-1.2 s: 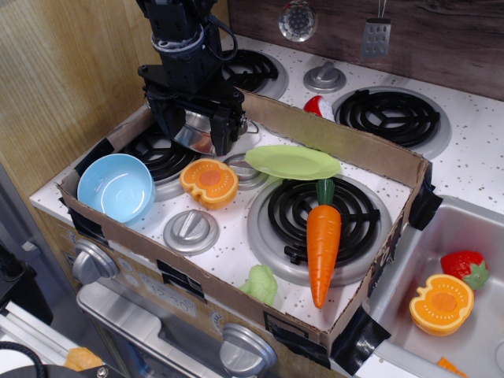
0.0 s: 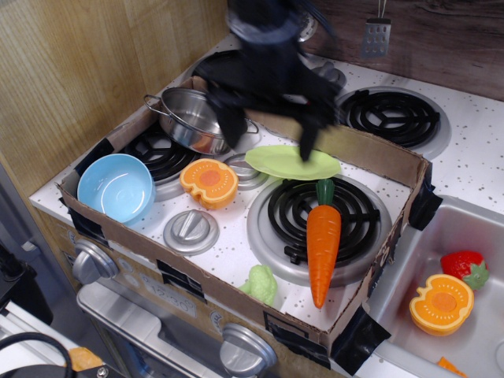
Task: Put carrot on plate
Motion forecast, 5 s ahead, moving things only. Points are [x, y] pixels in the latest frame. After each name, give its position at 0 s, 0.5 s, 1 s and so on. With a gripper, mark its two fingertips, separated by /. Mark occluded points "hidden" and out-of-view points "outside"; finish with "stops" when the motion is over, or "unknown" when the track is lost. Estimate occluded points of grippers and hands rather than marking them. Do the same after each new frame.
orange toy carrot: [323, 239] [323, 239] [321, 239] [316, 239] [303, 239] [320, 183] [300, 155] [297, 154] [302, 161] [329, 156] [328, 150]
black robot gripper: [233, 147]/[305, 161] [271, 188]/[341, 200] [289, 219]/[357, 230] [279, 234]/[342, 243] [283, 235]/[327, 243] [296, 184]/[345, 190] [282, 154]/[322, 164] [271, 146]/[316, 161] [264, 154]/[320, 171] [259, 122]/[318, 145] [254, 112]/[315, 134]

